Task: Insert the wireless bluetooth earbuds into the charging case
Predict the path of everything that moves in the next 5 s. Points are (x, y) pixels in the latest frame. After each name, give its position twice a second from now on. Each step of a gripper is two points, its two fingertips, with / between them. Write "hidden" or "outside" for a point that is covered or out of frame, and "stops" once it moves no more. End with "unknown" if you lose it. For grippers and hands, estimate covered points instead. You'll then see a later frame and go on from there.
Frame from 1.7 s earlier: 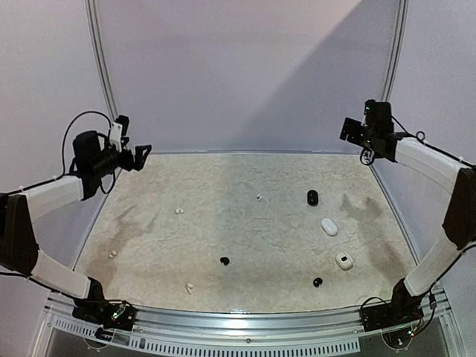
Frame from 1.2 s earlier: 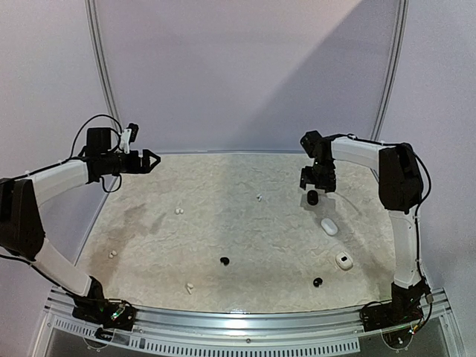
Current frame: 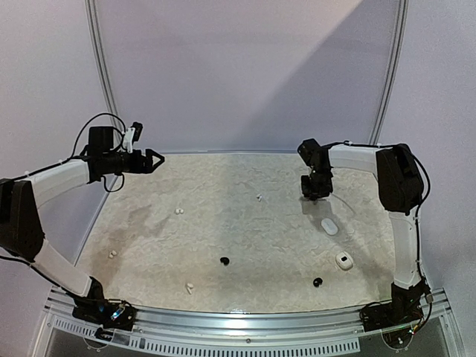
black charging case: (312, 198) (237, 170) (196, 155) (194, 153) (192, 151) (192, 151) (194, 150) (198, 149) (198, 144) stops
robot's left gripper: (146, 159)/(163, 159) (180, 135)/(188, 140) (187, 150)/(190, 154) (186, 145)/(189, 149) (186, 147)/(188, 150) (188, 150)/(189, 152) (187, 148)/(187, 152) (191, 147)/(191, 151) (193, 142)/(192, 146) stops
robot's right gripper: (307, 196)/(317, 196) (213, 163)/(219, 151) (201, 161)/(205, 148) (196, 159)/(201, 145) (193, 157)/(198, 144) (192, 161)/(199, 145) (218, 127)/(232, 110) (201, 155)/(208, 145) (200, 150)/(205, 143) (201, 155)/(205, 148) (201, 156)/(203, 151)

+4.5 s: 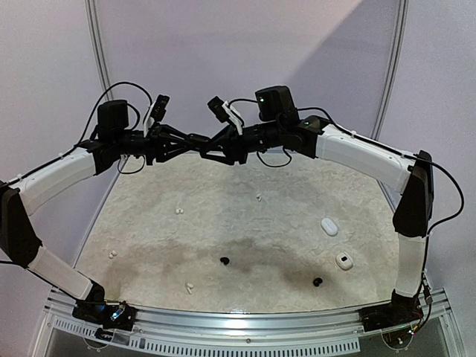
black charging case: (198, 143) (197, 144) (201, 141) (203, 145) (203, 146) (205, 147) (206, 152) (206, 154) (207, 157) (205, 163) (202, 175)
robot's left gripper: (193, 141)/(192, 145) (193, 143)/(191, 147) (195, 148)/(194, 159) (199, 146)/(198, 154) (199, 146)/(198, 152) (199, 147)/(198, 153) (199, 156)/(198, 163) (199, 155)/(198, 162) (200, 158)/(200, 163) (198, 167)/(199, 172) (193, 181)/(194, 186)
robot's right gripper: (201, 155)/(205, 148) (201, 156)/(203, 151) (207, 153)/(210, 148) (210, 157)/(212, 151) (209, 157)/(212, 150) (205, 154)/(211, 141) (206, 151)/(212, 140) (208, 149)/(215, 139) (213, 131)/(225, 122) (301, 211)/(316, 211) (309, 264)/(317, 260)

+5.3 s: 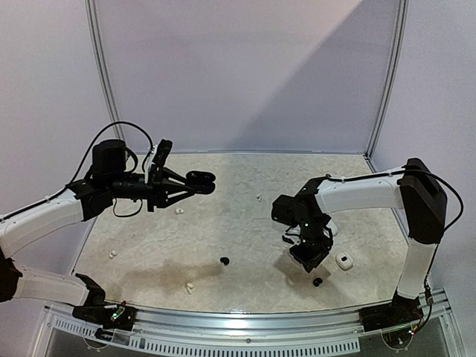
black earbud: (318, 282) (320, 284) (324, 288) (326, 290) (326, 290) (326, 290) (319, 274) (309, 250) (302, 236) stops
robot's right gripper: (308, 271)/(314, 267) (315, 279)/(319, 276) (320, 284)/(325, 280) (322, 288)/(329, 282) (319, 286)/(333, 277) (319, 293)/(334, 289) (321, 292)/(327, 291) (312, 252)/(317, 255) (300, 234)/(305, 236) (290, 232)/(304, 237) (292, 221)/(308, 220)

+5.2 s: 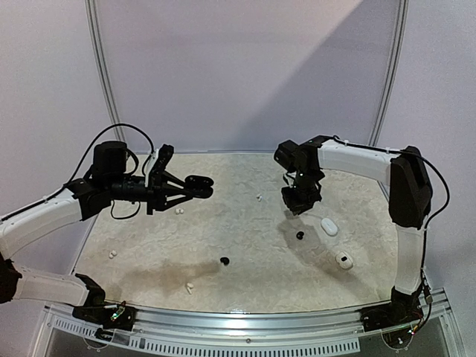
robot's right gripper: (295, 214)/(297, 213) (296, 224)/(296, 224) (302, 231)/(302, 231) (304, 238)/(304, 238) (315, 237)/(315, 237) (295, 231)/(301, 225) (298, 233)/(301, 230) (300, 238)/(303, 235) (300, 240)/(304, 236) (299, 243)/(302, 240) (299, 244)/(299, 243)

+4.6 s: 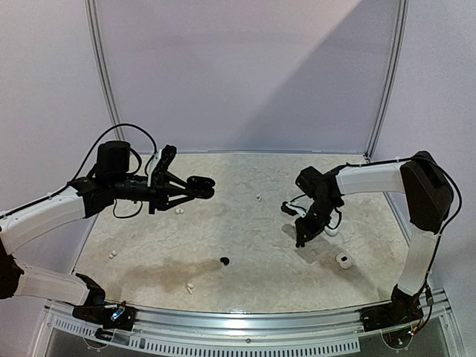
black charging case: (201, 187) (201, 184) (201, 180) (198, 173) (196, 169) (195, 170) (194, 170) (194, 170) hidden hidden hidden
black earbud: (300, 245) (294, 229) (287, 214) (241, 182) (204, 158) hidden hidden hidden hidden hidden hidden
robot's left gripper: (193, 189)/(193, 195) (193, 189)/(193, 195) (193, 182)/(194, 188) (193, 171)/(194, 177) (188, 171)/(189, 179) (188, 173)/(189, 181) (187, 173)/(187, 182) (187, 170)/(188, 178) stops
robot's right gripper: (299, 243)/(301, 242) (299, 244)/(299, 244) (288, 209)/(288, 209) (230, 131)/(230, 131) (203, 151)/(203, 151) (198, 152)/(198, 152) (195, 148)/(195, 148) (185, 156)/(185, 156) (185, 161)/(185, 161) (185, 164)/(185, 164) (186, 166)/(186, 165)

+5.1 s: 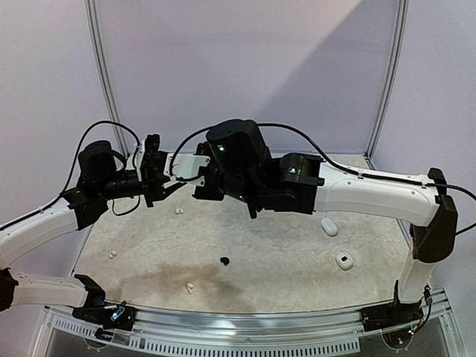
black earbud: hidden hidden hidden hidden hidden hidden (202, 169) (202, 173) (203, 178) stops
robot's left gripper: (188, 170)/(189, 177) (188, 171)/(189, 178) (188, 173)/(190, 180) (188, 173)/(190, 180) (189, 175)/(190, 182) (189, 173)/(190, 179) (189, 171)/(190, 178) (190, 175)/(190, 183) (191, 180)/(191, 189) stops
robot's right gripper: (186, 166)/(186, 166) (184, 169)/(185, 165) (185, 170)/(186, 169) (186, 175)/(188, 168) (186, 176)/(189, 165) (190, 179)/(194, 166) (199, 163)/(204, 150) (193, 173)/(196, 165) (187, 179)/(189, 173) (191, 179)/(194, 172) (189, 183)/(191, 178)

